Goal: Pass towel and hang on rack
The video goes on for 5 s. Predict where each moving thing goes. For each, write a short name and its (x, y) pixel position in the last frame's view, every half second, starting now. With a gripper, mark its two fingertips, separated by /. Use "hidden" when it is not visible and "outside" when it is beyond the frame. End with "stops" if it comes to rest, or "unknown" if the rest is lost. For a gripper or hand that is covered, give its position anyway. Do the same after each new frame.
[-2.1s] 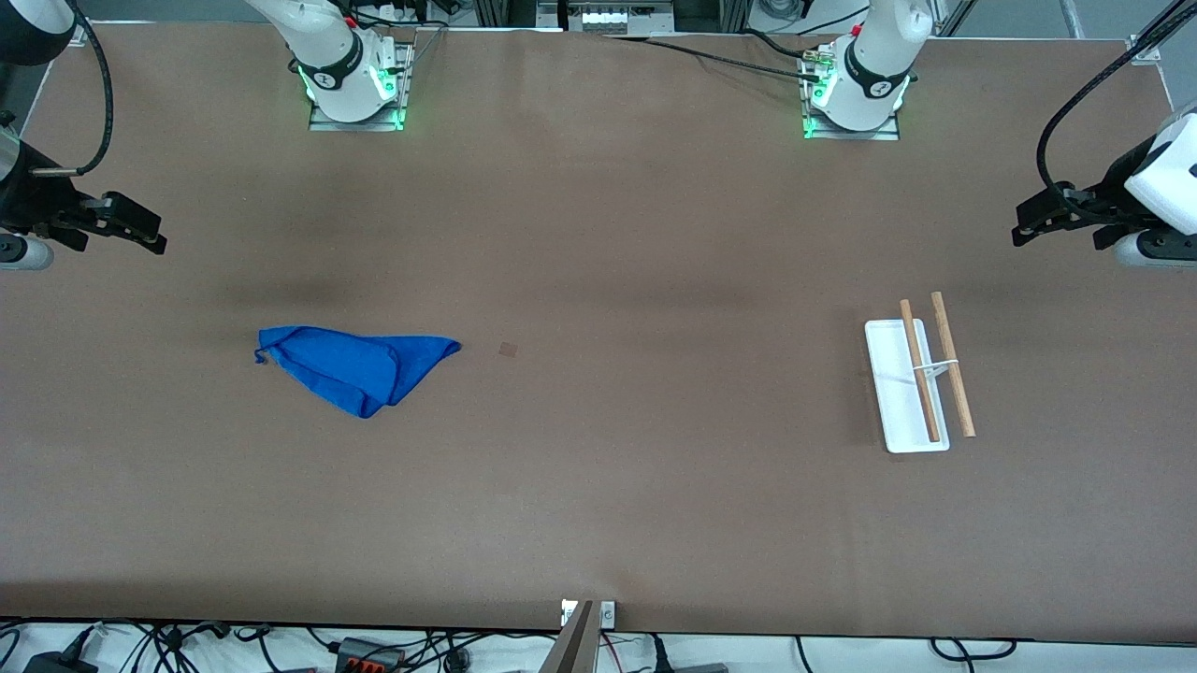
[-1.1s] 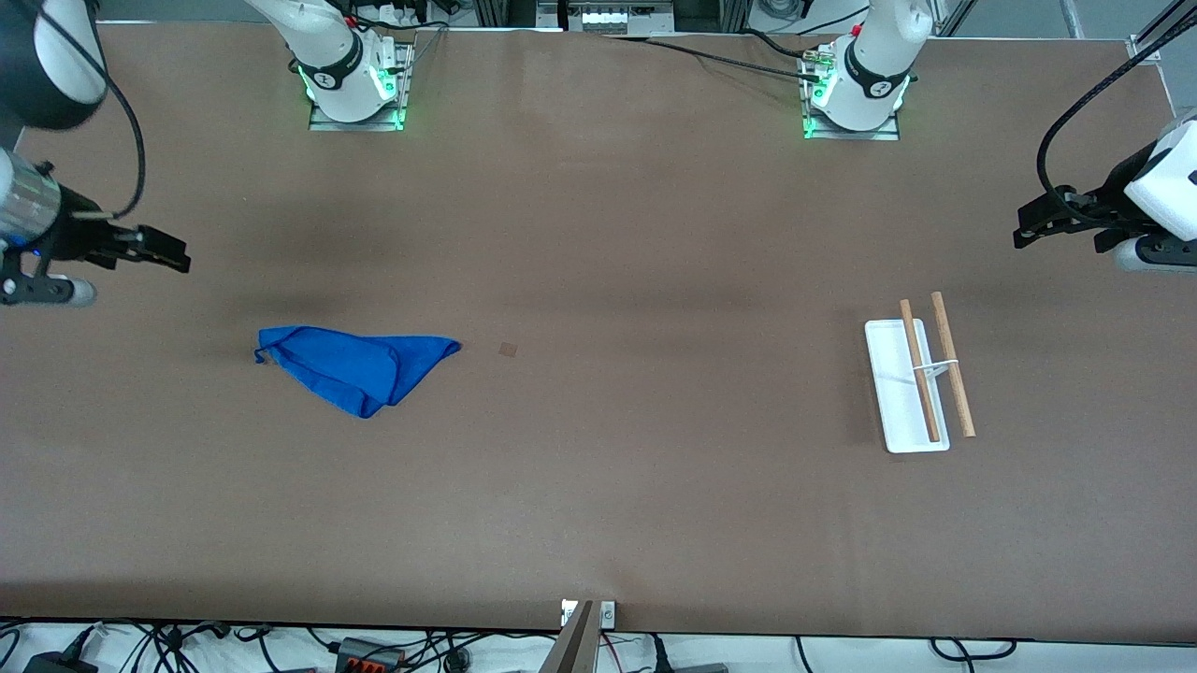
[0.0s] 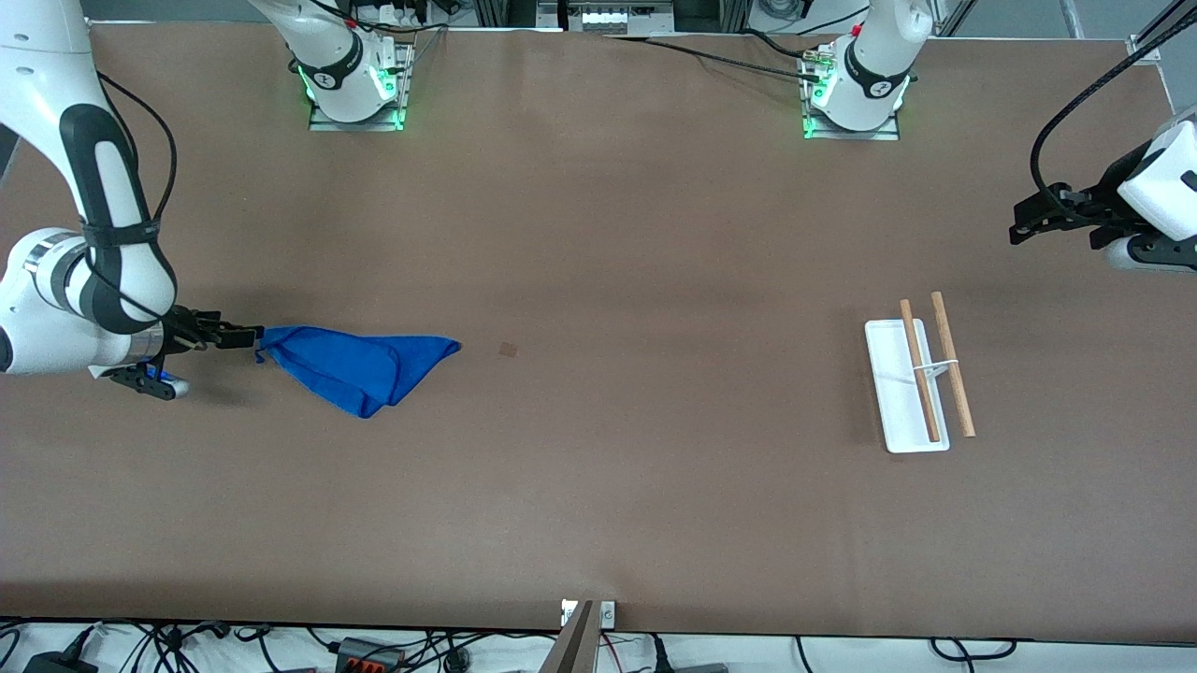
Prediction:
blue towel: (359, 366) (359, 366) (359, 366) (359, 366) (360, 367) (358, 369) (431, 358) (562, 337) (648, 320) (671, 308) (694, 295)
robot's left gripper: (1014, 237)/(1088, 242) (1015, 237)/(1088, 242) (1015, 236)/(1088, 242) (1015, 236)/(1088, 242) (1015, 236)/(1089, 242) (1015, 236)/(1089, 241) (1016, 236)/(1089, 241) (1015, 234)/(1088, 239) (990, 220)/(1060, 228) (915, 247)/(961, 282) (815, 266)/(836, 321)
robot's right gripper: (218, 316)/(258, 330) (245, 322)/(277, 338) (253, 326)/(283, 340) (261, 329)/(283, 339) (273, 335)/(275, 336) (262, 340)/(264, 341) (329, 339)/(332, 339) (516, 299)/(520, 298) (659, 259)/(662, 257) (705, 237)/(709, 235) (708, 235)/(712, 233)

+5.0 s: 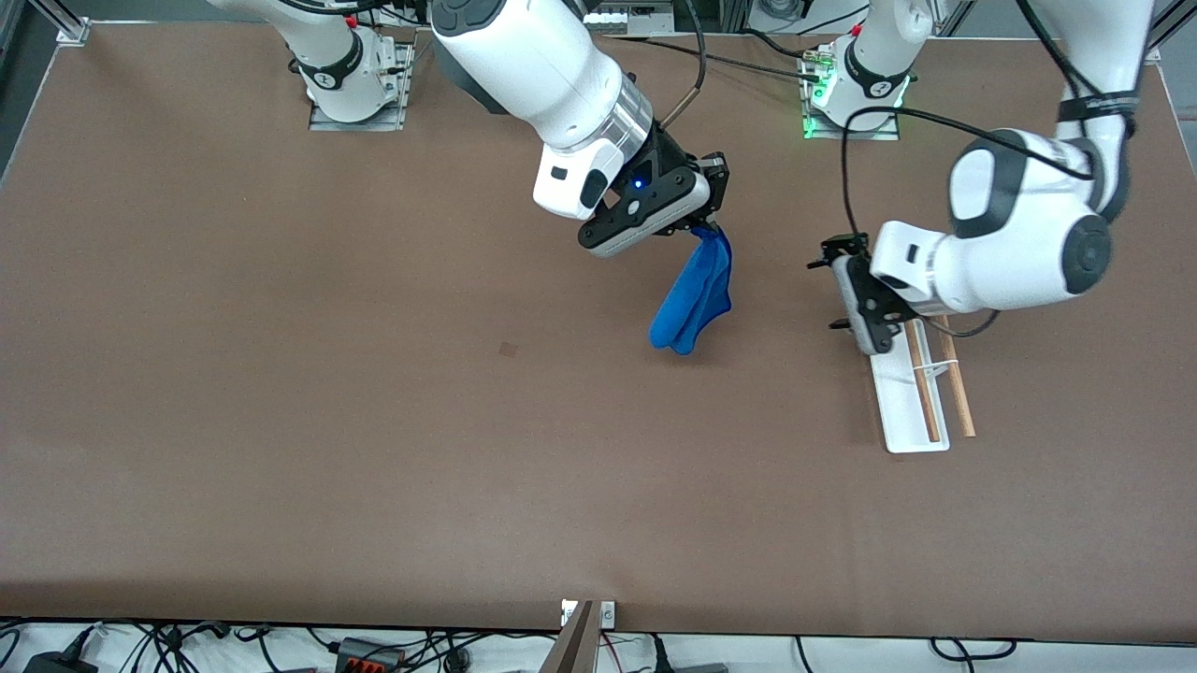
blue towel: (694, 295) (696, 296) (699, 297) (696, 298) (689, 299) (695, 315) (711, 344) (787, 358) (855, 350) (904, 341) (924, 348)
robot's left gripper: (815, 266)/(836, 321) (740, 270)/(751, 326) (716, 278)/(722, 332) (682, 287)/(687, 333) (672, 311)/(673, 318) (680, 321)/(680, 322) (713, 336)/(713, 337) (799, 342)/(799, 344) (889, 314)/(890, 315) (938, 313)/(938, 315) (961, 334)/(962, 335)
robot's right gripper: (708, 235)/(712, 233) (707, 237)/(711, 235) (707, 238)/(710, 236) (706, 239)/(709, 237) (705, 240)/(709, 238) (699, 245)/(706, 242) (629, 292)/(683, 271) (497, 336)/(567, 324) (345, 376)/(409, 385) (229, 382)/(292, 398) (81, 340)/(154, 346)

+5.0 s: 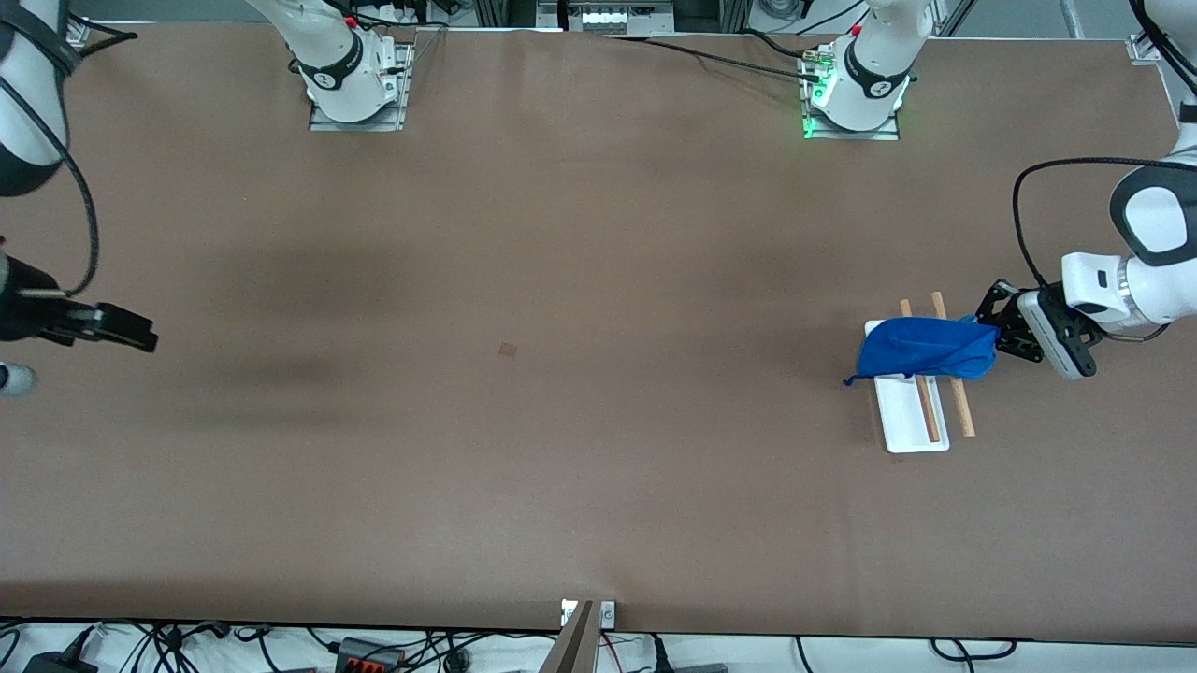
robot's left gripper: (961, 334)/(962, 335) (968, 345)/(969, 346) (976, 349)/(976, 351) (972, 354)/(972, 355) (969, 354)/(970, 355) (964, 346)/(975, 369) (975, 333)/(998, 379) (998, 325)/(1021, 373) (1042, 307)/(1065, 358) (1094, 287)/(1122, 340) (1051, 280)/(1089, 330)
robot's right gripper: (81, 340)/(154, 346) (58, 302)/(135, 307) (87, 267)/(159, 271) (79, 266)/(153, 270) (78, 264)/(152, 267) (80, 258)/(154, 262) stops

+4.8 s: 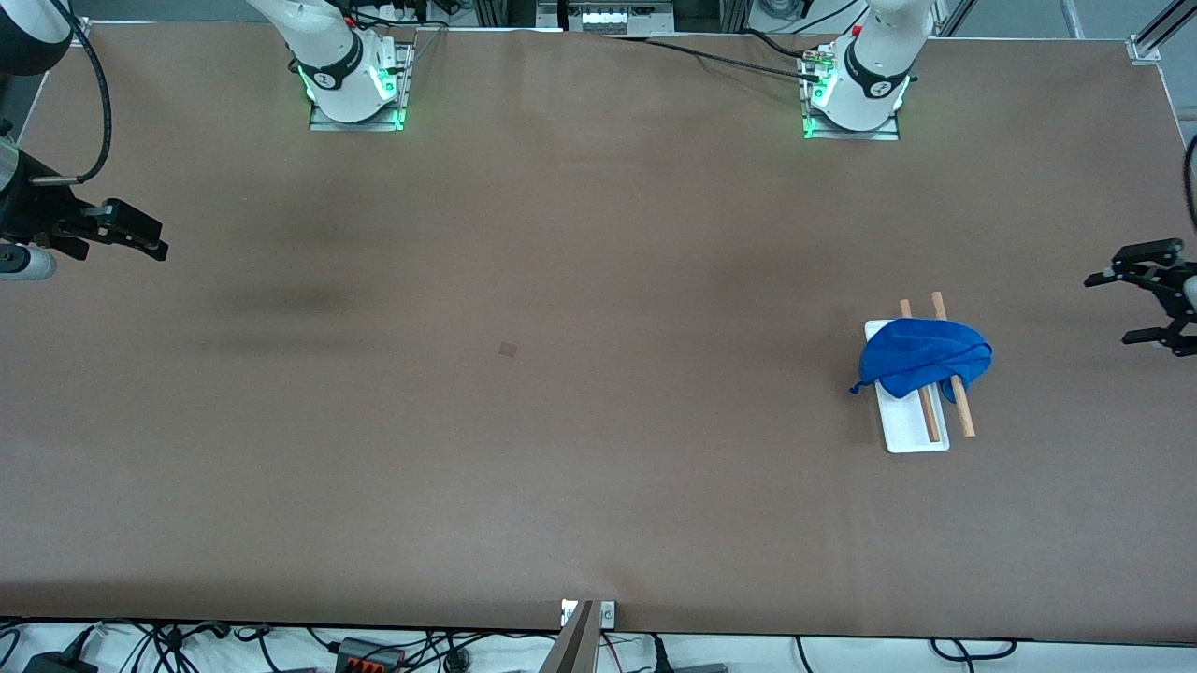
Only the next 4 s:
robot's left gripper: (1087, 284)/(1121, 336) (1044, 272)/(1088, 319) (1036, 259)/(1095, 288) (1017, 250)/(1087, 259) (1037, 252)/(1108, 258) (1035, 247)/(1108, 252) (1028, 235)/(1104, 237) stops

